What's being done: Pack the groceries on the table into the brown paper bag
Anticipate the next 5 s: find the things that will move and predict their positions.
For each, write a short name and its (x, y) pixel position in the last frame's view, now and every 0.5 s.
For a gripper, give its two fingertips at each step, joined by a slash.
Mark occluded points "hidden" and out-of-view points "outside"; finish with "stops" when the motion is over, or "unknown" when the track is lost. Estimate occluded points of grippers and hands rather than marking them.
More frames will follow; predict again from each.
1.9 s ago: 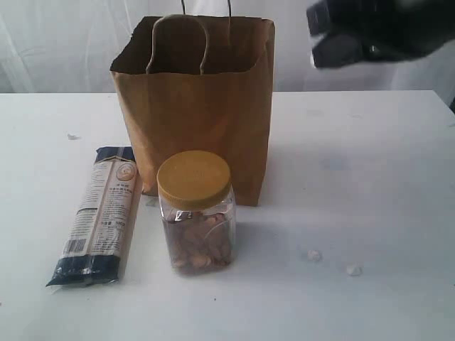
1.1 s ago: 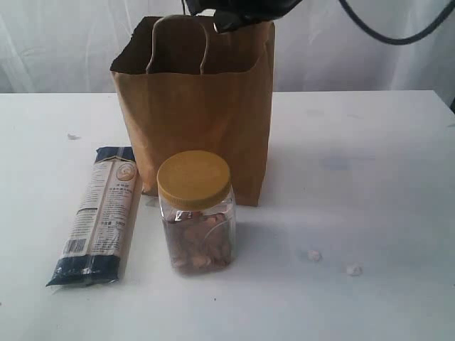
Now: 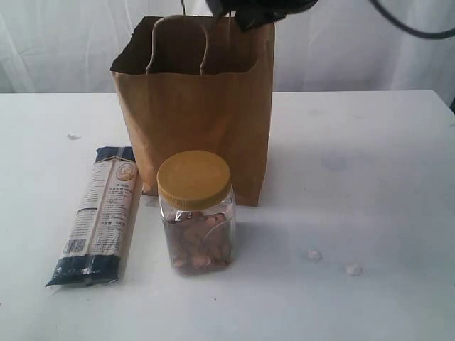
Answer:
robot's right gripper: (242, 19)/(249, 17) outside (361, 212)/(362, 212) (319, 241)/(320, 240) (301, 241)/(316, 231) (302, 259)/(317, 249) (300, 258)/(315, 249) (305, 262)/(315, 257) (276, 242)/(284, 239) (251, 278)/(259, 274) outside

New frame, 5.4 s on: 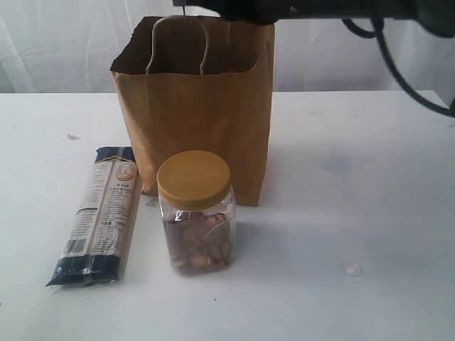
robot's right gripper: outside (198, 10)/(209, 8) (188, 29)/(208, 25) (224, 19)/(241, 12) (366, 30)/(366, 30) (399, 203)/(399, 203) (355, 236)/(355, 236) (348, 244)/(348, 244) (339, 270)/(360, 257) (333, 265)/(355, 252) (340, 280)/(362, 266)

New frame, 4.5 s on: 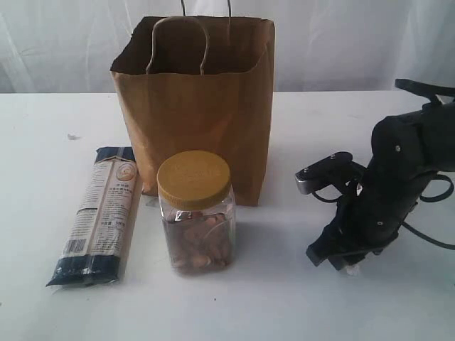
small white lump: (353, 270) hidden hidden (295, 196) (317, 146) (297, 89) (241, 50) hidden hidden hidden hidden
robot's right gripper: (333, 265)/(355, 252) (340, 280)/(362, 266) (346, 271)/(353, 267) (315, 226)/(319, 224) (321, 217)/(325, 213) outside outside (221, 43)/(223, 43) (214, 46)/(230, 43) (261, 52)/(261, 52) (309, 233)/(310, 233)

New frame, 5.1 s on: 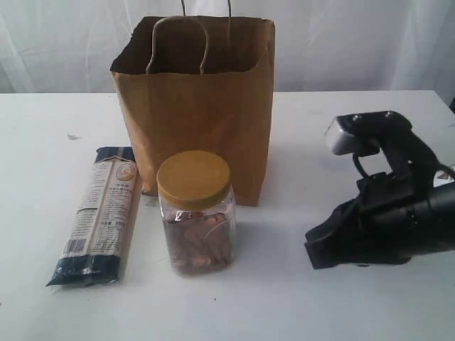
clear nut jar with yellow lid: (197, 212) (178, 218) (165, 221) (161, 223) stops
robot's right gripper: (312, 242)/(312, 242) (265, 205)/(265, 205) (197, 243)/(197, 243) (253, 270)/(253, 270) (320, 253)/(320, 253) (354, 209)/(354, 209) (339, 116)/(339, 116) (322, 223)/(323, 222) (288, 279)/(312, 245) (256, 257)/(318, 219) (253, 239)/(316, 204)

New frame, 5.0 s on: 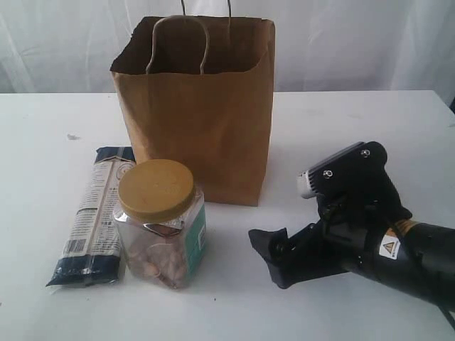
clear nut jar with yellow lid: (161, 223) (161, 223) (161, 223) (161, 223) (159, 222) (158, 222) (160, 222) (152, 226) (178, 151) (205, 75) (231, 0)
robot's right gripper: (253, 239)/(316, 204) (252, 231)/(316, 202) (225, 278)/(264, 209) (178, 259)/(225, 202) (156, 251)/(201, 196) (144, 264)/(186, 208) (147, 255)/(186, 218) (137, 239)/(181, 212) (187, 253)/(232, 212) (194, 199)/(248, 147) outside

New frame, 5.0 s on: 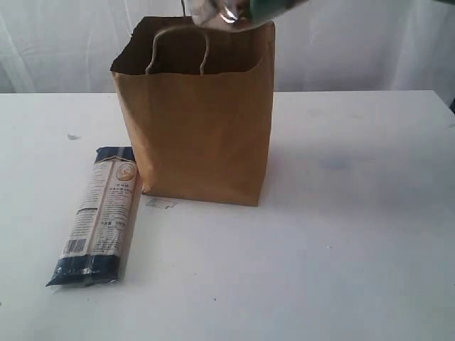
clear nut jar with yellow lid: (231, 0) (217, 1) (218, 16) (223, 19) (209, 20) (207, 30) (204, 41) (202, 48) (200, 54) stops
robot's right gripper: outside outside (194, 15)/outside (195, 15)/outside (172, 15)/outside (191, 35)/(240, 6) (186, 36)/(245, 4) (189, 33)/(250, 2) outside outside (448, 230)/(449, 230)

